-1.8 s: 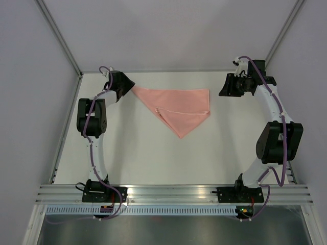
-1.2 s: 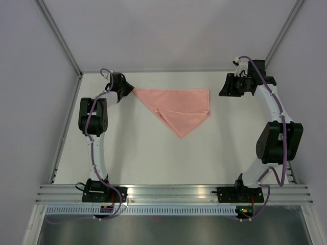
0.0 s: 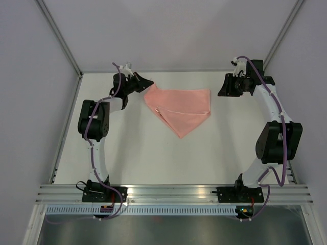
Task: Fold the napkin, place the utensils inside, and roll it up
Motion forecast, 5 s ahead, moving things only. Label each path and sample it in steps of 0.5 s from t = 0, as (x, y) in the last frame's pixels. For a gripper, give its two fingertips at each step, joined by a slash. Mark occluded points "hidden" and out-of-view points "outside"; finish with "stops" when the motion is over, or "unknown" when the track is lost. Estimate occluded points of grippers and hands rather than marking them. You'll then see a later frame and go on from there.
robot's left gripper: (153, 83)/(153, 83) (173, 99)/(173, 99) (178, 109)/(178, 109) (181, 118)/(181, 118) (181, 124)/(181, 124) (181, 127)/(181, 127) (179, 126)/(181, 127) (177, 117)/(180, 119) (150, 92)/(155, 91) (153, 100)/(158, 99) (156, 103)/(160, 102)
robot's right gripper: (219, 94)/(223, 94) (217, 95)/(221, 95) (216, 96)/(220, 95) (215, 96)/(220, 95) (212, 96)/(217, 96) (212, 96)/(217, 96) (211, 97)/(216, 96) (209, 97)/(214, 97) (188, 106)/(191, 104) (201, 123)/(203, 121) (204, 123)/(207, 122)

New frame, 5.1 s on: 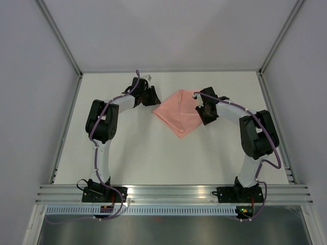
robot's left gripper: (157, 104)/(160, 103) (159, 110)/(162, 109) (157, 120)/(160, 119) (148, 118)/(154, 116) (143, 104)/(150, 102) (138, 94)/(145, 92) (137, 97)/(145, 95) (138, 97)/(146, 95) (140, 98)/(147, 97) (141, 107)/(149, 106) (142, 113)/(149, 112)
robot's right gripper: (205, 123)/(207, 122) (202, 116)/(205, 114) (199, 112)/(201, 110) (206, 111)/(209, 109) (198, 105)/(203, 100) (179, 130)/(182, 122) (175, 137)/(177, 127) (175, 137)/(177, 128) (174, 134)/(176, 127) (175, 133)/(176, 127) (175, 131)/(175, 129)

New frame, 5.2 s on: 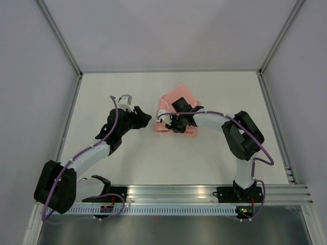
pink cloth napkin: (178, 112) (180, 113) (181, 114) (182, 115) (182, 116) (183, 116) (183, 116) (185, 117) (184, 118) (182, 118) (182, 120)
robot's left gripper: (144, 117)/(151, 116) (150, 121)/(156, 123) (160, 123)/(166, 129) (173, 128)/(177, 138) (176, 129)/(177, 139) (176, 128)/(176, 138) (176, 129)/(176, 136) (176, 134)/(176, 134) (177, 135)/(177, 135) (177, 138)/(177, 138) (178, 141)/(178, 141)
robot's right gripper: (175, 131)/(175, 129) (177, 132)/(177, 130) (178, 133)/(179, 132) (179, 134)/(179, 133) (179, 134)/(179, 133) (180, 135)/(180, 134) (180, 136)/(180, 135) (180, 136)/(181, 135) (181, 137)/(182, 134) (191, 131)/(194, 125) (207, 121)/(211, 116)

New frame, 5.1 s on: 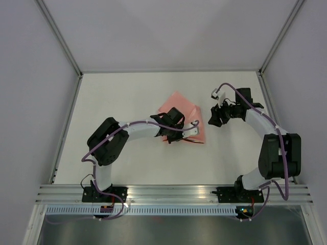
robot's right gripper: (208, 122)/(213, 117) (203, 131)/(206, 123) (194, 145)/(195, 134) (189, 148)/(189, 137) (188, 143)/(188, 140) (188, 142)/(188, 142) (191, 147)/(190, 139) (191, 147)/(191, 135) (189, 143)/(189, 139) stops

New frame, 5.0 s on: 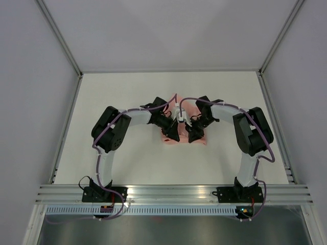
pink cloth napkin: (183, 122) (184, 122) (186, 123) (188, 124) (190, 124) (190, 125) (190, 125) (190, 126) (190, 126) (187, 128) (182, 129)
robot's left gripper: (179, 140)/(179, 141) (176, 130)/(177, 132) (167, 117)/(170, 120) (180, 123)/(184, 133) (183, 134)/(183, 146) (187, 137)/(187, 146) (188, 142)/(188, 144) (188, 144)/(188, 145) (189, 146)/(189, 147) (189, 148)/(189, 149) (183, 147)/(183, 148)
robot's right gripper: (189, 141)/(189, 140) (190, 141)/(190, 140) (190, 142)/(190, 141) (192, 144)/(192, 143) (192, 144)/(193, 144) (193, 145)/(193, 144) (193, 144)/(193, 144) (194, 145)/(194, 144) (195, 145)/(195, 144) (196, 137)/(196, 135) (201, 132)/(202, 128)

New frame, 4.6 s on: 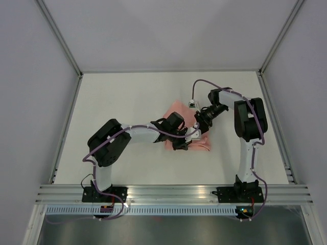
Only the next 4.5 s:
pink cloth napkin: (186, 129) (180, 129) (179, 130) (179, 130) (178, 129) (177, 131) (176, 131) (174, 133) (170, 133) (165, 134)
robot's left gripper: (187, 148)/(187, 149) (183, 147)/(183, 148) (183, 149)/(183, 150) (183, 149)/(183, 150) (182, 146)/(183, 147) (180, 132)/(181, 133) (163, 135)/(163, 135) (161, 140)/(161, 140) (161, 137)/(161, 137) (149, 113)/(151, 114)
robot's right gripper: (196, 135)/(197, 133) (202, 132)/(203, 127) (194, 153)/(193, 142) (191, 150)/(190, 139) (190, 146)/(190, 144) (191, 147)/(191, 146) (190, 147)/(190, 146) (187, 150)/(187, 149) (182, 149)/(182, 148) (178, 150)/(178, 149)

